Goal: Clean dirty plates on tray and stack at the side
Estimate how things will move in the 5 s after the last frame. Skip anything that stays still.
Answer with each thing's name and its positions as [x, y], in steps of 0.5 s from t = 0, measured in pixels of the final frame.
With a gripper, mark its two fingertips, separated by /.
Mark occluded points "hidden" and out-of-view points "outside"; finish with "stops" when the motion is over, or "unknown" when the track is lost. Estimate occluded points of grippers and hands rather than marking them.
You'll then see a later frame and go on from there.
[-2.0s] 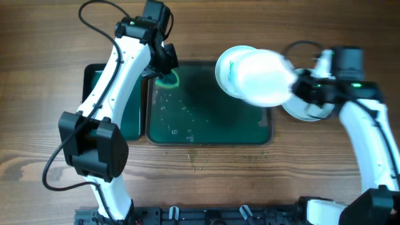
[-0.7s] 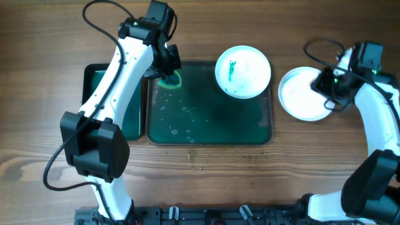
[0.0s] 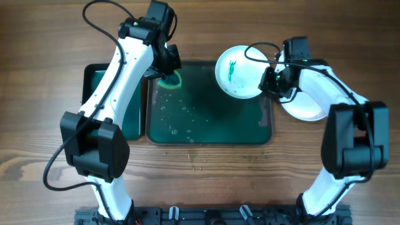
white plate: [243, 72] [233, 87] [220, 101] [213, 106] [209, 103] [206, 99] [203, 96] [203, 96] [202, 96] [202, 96] [201, 99]
green and yellow sponge: [170, 76] [170, 76] [170, 76] [170, 76] [174, 78] [181, 83] [188, 89] [197, 96] [208, 99] [200, 94] [198, 97]
robot's left gripper: [169, 72]/[169, 72] [169, 72]/[169, 72] [169, 72]/[169, 72] [169, 72]/[169, 72] [169, 72]/[169, 72] [177, 74]/[178, 74] [188, 87]/[188, 87] [195, 96]/[195, 96] [217, 101]/[217, 101] [194, 88]/[194, 88] [195, 97]/[195, 97]
robot's right gripper: [260, 87]/[266, 90] [258, 96]/[258, 96] [244, 102]/[256, 105] [235, 100]/[243, 99] [237, 97]/[237, 97] [230, 102]/[231, 102] [229, 103]/[229, 103] [228, 103]/[228, 104] stops

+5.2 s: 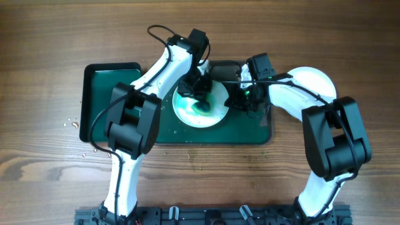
white plate: [201, 102] [200, 103] [198, 105] [198, 105] [200, 100] [199, 101] [199, 103] [200, 100] [201, 102] [209, 106] [225, 94]
green and yellow sponge: [201, 101] [195, 101] [190, 100] [190, 100] [206, 101] [193, 99] [195, 105] [208, 101] [187, 93] [167, 87] [169, 85]
robot's left gripper: [205, 101]/[205, 101] [223, 95]/[223, 95] [192, 93]/[192, 93] [188, 105]/[188, 105] [208, 99]/[208, 99] [185, 99]/[185, 99] [202, 110]/[202, 110] [215, 101]/[215, 101] [181, 97]/[181, 97] [165, 85]/[165, 85] [170, 81]/[171, 81]
robot's right gripper: [226, 105]/[226, 105] [225, 105]/[225, 105] [224, 105]/[225, 106] [224, 107]/[224, 107] [226, 105]/[226, 105] [223, 106]/[224, 106] [224, 107]/[224, 107] [226, 105]/[226, 105] [224, 107]/[224, 107] [233, 112]/[234, 112] [258, 97]/[258, 97]

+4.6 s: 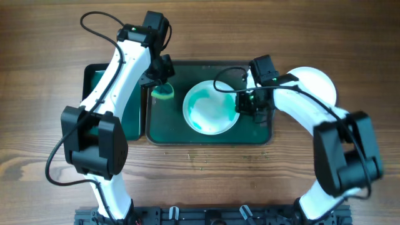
white plate: [211, 107] [228, 91] [245, 75] [253, 66] [260, 74] [279, 87] [313, 89] [310, 92] stops
green and yellow sponge: [163, 86] [171, 85] [179, 84] [182, 83] [182, 83] [182, 83] [178, 83] [161, 85] [143, 89] [123, 96] [124, 101]
robot's left gripper: [162, 83]/[162, 83] [173, 81]/[173, 81] [181, 82]/[182, 82] [182, 82]/[182, 82] [182, 82]/[182, 82] [182, 82]/[182, 82] [182, 82]/[182, 82] [179, 84]/[179, 84] [130, 80]/[130, 80] [121, 95]/[122, 95] [112, 100]/[132, 95]
robot's right gripper: [238, 110]/[238, 110] [262, 95]/[262, 95] [274, 82]/[274, 82] [276, 72]/[276, 72] [275, 83]/[275, 83] [320, 89]/[321, 89] [338, 103]/[339, 103] [319, 101]/[330, 111] [287, 82]/[304, 88] [275, 85]/[293, 87] [272, 86]/[298, 89]

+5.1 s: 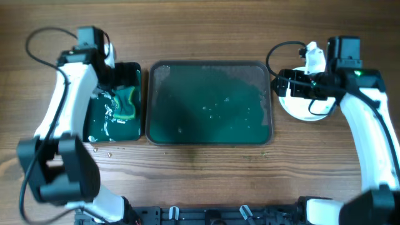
robot's left gripper: [108, 89]/[136, 82] [108, 62]/[138, 55] [108, 63]/[138, 55] [108, 63]/[138, 55] [108, 63]/[138, 55] [108, 62]/[138, 55] [108, 62]/[138, 55] [108, 63]/[138, 55] [104, 46]/[137, 43] [100, 94]/[135, 94] [104, 116]/[136, 115]
robot's right gripper: [273, 85]/[301, 87] [292, 91]/[328, 86] [299, 106]/[337, 103] [302, 94]/[342, 86] [272, 118]/[305, 104] [274, 120]/[306, 111] [279, 118]/[309, 114] stops

